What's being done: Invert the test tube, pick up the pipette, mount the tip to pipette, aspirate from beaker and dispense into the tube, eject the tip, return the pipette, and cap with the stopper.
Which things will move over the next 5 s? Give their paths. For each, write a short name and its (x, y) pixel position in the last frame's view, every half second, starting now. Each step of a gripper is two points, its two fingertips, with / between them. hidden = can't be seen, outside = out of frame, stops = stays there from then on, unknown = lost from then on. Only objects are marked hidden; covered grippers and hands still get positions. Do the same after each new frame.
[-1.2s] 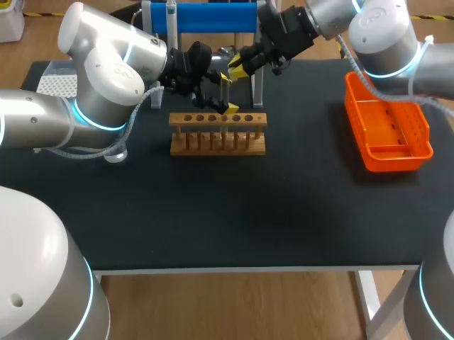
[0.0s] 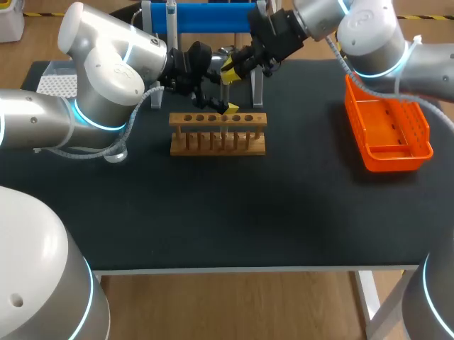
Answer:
robot's right gripper: (221, 79)/(220, 75) (221, 80)/(220, 75) (221, 77)/(220, 73) (220, 79)/(219, 74) (220, 77)/(219, 72) (219, 77)/(218, 73) (219, 79)/(218, 75) (219, 82)/(219, 78) (221, 83)/(219, 72) (235, 76)/(231, 54) (230, 68)/(229, 65)

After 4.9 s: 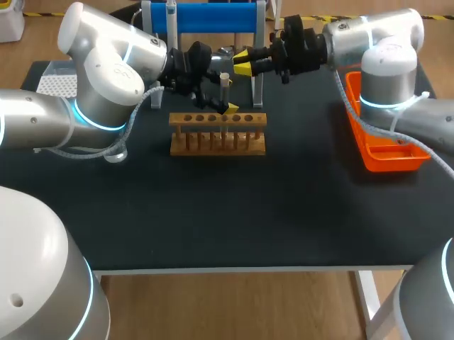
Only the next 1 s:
robot's right gripper: (232, 70)/(231, 63) (221, 72)/(221, 72) (217, 75)/(217, 75)

